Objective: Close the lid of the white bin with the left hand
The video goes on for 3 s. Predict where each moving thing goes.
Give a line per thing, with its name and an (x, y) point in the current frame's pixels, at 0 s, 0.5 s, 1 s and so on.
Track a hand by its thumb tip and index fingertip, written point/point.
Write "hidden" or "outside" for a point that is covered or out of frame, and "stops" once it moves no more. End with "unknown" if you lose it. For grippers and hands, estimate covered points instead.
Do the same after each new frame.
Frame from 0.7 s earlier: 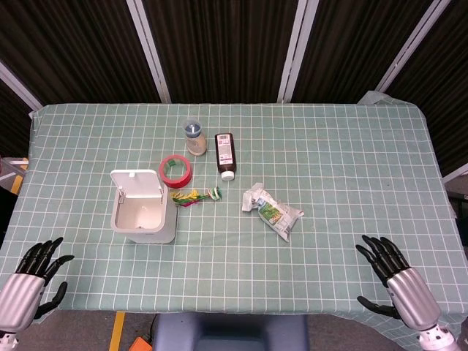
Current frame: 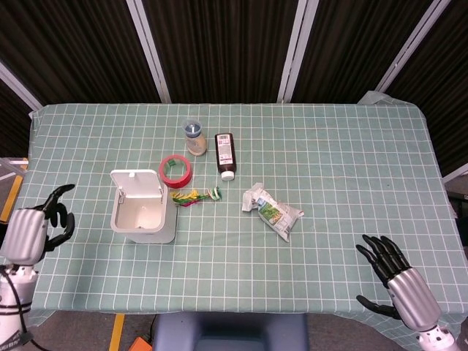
left robot hand: (71, 214)/(74, 186) (114, 183)/(126, 163) (127, 187)/(140, 172) (122, 207)/(139, 198) (118, 227)/(137, 215) (94, 242)/(108, 218) (61, 264)/(66, 227)

